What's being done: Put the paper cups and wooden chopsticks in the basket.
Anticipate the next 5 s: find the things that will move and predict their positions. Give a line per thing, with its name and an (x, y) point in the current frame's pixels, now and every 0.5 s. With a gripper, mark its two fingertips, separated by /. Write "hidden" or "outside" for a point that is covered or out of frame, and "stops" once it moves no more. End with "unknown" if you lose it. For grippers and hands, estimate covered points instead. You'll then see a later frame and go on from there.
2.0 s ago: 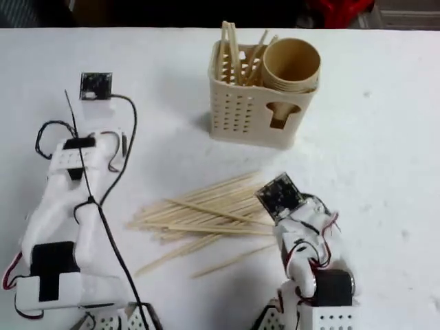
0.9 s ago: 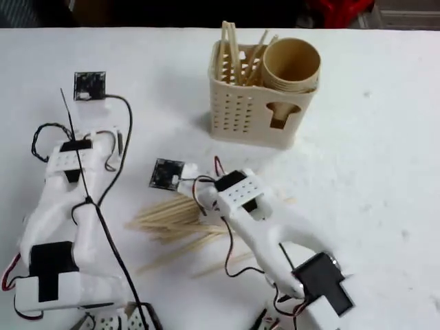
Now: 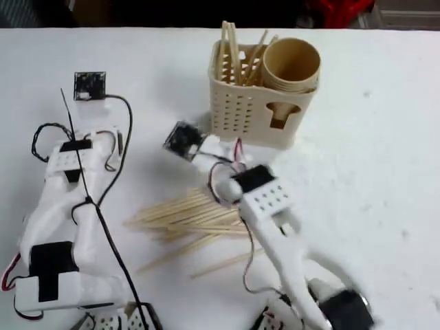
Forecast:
wooden chopstick: (241, 231) (241, 231) (241, 231) (241, 231) (241, 231) (241, 231) (241, 231) (241, 231) (241, 231) (241, 231) (233, 226)
right gripper: (231, 194)/(234, 188) (235, 120)/(243, 116) (239, 47)/(253, 45) (248, 24)/(266, 20) (264, 76)/(284, 68) (280, 128)/(302, 115) (265, 163)/(284, 147) (250, 198)/(265, 179) (234, 225)/(245, 205) (218, 241)/(221, 221) (216, 237)/(218, 220)

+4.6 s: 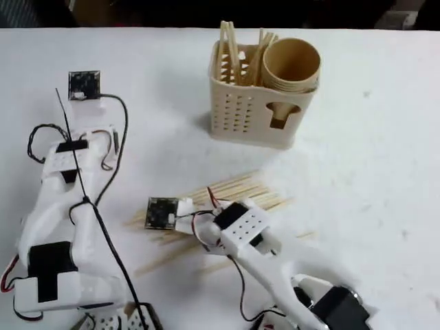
wooden chopstick: (241, 231) (231, 225) (222, 218) (214, 213) (214, 211) (214, 209) (214, 204) (227, 175) (225, 38) (232, 42) (240, 43)
wooden chopstick: (253, 253) (254, 256) (256, 259) stops
right gripper: (214, 245)/(216, 224) (217, 234)/(219, 219) (219, 224)/(221, 213) (220, 218)/(222, 210) (212, 227)/(214, 213) (206, 232)/(208, 214) (207, 214)/(208, 206) (223, 180)/(227, 175) (212, 15)/(219, 15) (222, 17)/(228, 16) (234, 20)/(240, 19)

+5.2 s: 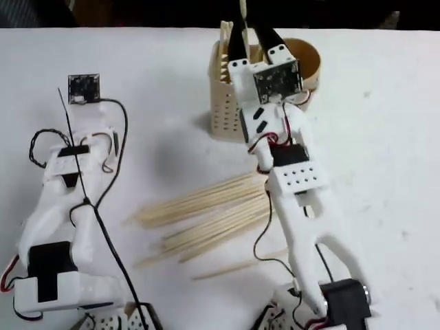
wooden chopstick: (246, 43) (260, 45) (231, 82) (225, 89) stops
left gripper: (90, 151)/(92, 159) (90, 151)/(92, 159) (90, 151)/(92, 159) (99, 144)/(106, 154) (148, 163)/(158, 181) (172, 175)/(181, 193) (185, 182)/(192, 198) (188, 189)/(194, 200) (188, 191)/(194, 200) (186, 189)/(193, 203) (187, 187)/(195, 203)
right gripper: (241, 19)/(248, 19) (253, 18)/(277, 15) (270, 59)/(294, 54) (290, 174)/(308, 162) (294, 237)/(309, 226) (295, 250)/(308, 239) (296, 253)/(308, 242) stops

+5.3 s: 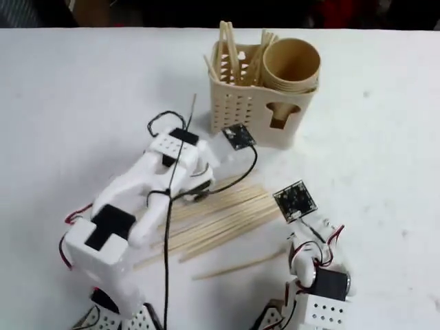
wooden chopstick: (197, 191) (194, 181) (193, 168) (209, 101) (230, 21) hidden (230, 58) (228, 62) (226, 65) stops
left gripper: (191, 187)/(197, 199) (191, 180)/(193, 185) (184, 168)/(186, 172) (201, 94)/(206, 97) (224, 6)/(232, 6) (234, 1)/(242, 1) (212, 1)/(237, 1) (195, 98)/(213, 109) (178, 194)/(189, 216) (180, 217)/(189, 240) (187, 222)/(194, 244)
right gripper: (296, 253)/(308, 242) (296, 253)/(308, 242) (296, 253)/(308, 242) (296, 253)/(308, 242) (296, 253)/(308, 242) (296, 253)/(308, 242) (294, 253)/(307, 242) (294, 253)/(307, 242) (294, 253)/(307, 242) (303, 254)/(315, 244) (313, 256)/(326, 247)

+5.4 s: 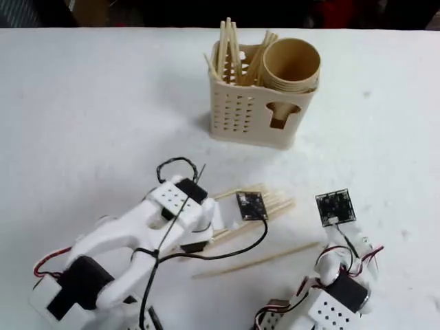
wooden chopstick: (257, 261) (257, 261) (257, 261) (257, 261) (257, 261) (257, 261) (255, 253) (251, 232) (256, 210) (246, 48) hidden
pile of wooden chopsticks: (209, 217) (206, 209) (202, 199) stops
left gripper: (193, 225)/(199, 247) (180, 210)/(185, 226) (168, 191)/(173, 202) (153, 171)/(163, 187) (128, 151)/(141, 166) (103, 139)/(115, 150) stops
right gripper: (322, 257)/(334, 249) (321, 257)/(334, 249) (321, 257)/(333, 249) (317, 250)/(330, 240) (299, 241)/(309, 227) (260, 259)/(261, 238) (257, 260)/(256, 242) (255, 235)/(256, 226) (256, 213)/(258, 208) (247, 67)/(255, 66) (238, 6)/(246, 4)

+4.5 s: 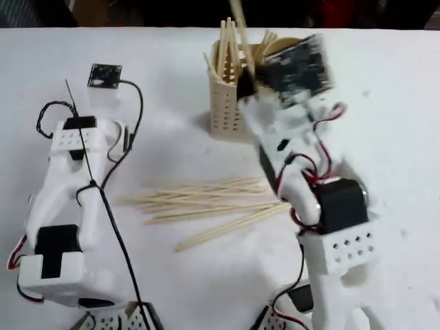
wooden chopstick: (246, 48) hidden hidden (225, 74) stops
wooden chopstick: (234, 227) (234, 227) (234, 227) (234, 227) (234, 227) (234, 227) (234, 226) (234, 225) (234, 224) (239, 219) (241, 216)
pile of wooden chopsticks: (202, 199) (202, 199) (202, 199) (202, 199) (202, 199) (202, 199) (202, 199) (202, 199) (202, 199) (200, 192) (199, 187)
left gripper: (103, 138)/(113, 148) (103, 138)/(113, 148) (103, 138)/(113, 148) (103, 138)/(113, 148) (99, 145)/(110, 156) (99, 159)/(109, 170) (97, 162)/(107, 173) (95, 162)/(105, 173) stops
right gripper: (247, 67)/(255, 66) (238, 6)/(246, 4) (261, 34)/(276, 32) (284, 63)/(307, 59) (279, 155)/(298, 144) (258, 209)/(271, 194) (252, 221)/(262, 205) (251, 226)/(258, 210) (250, 231)/(254, 214) (252, 219)/(255, 208) (258, 209)/(261, 203)

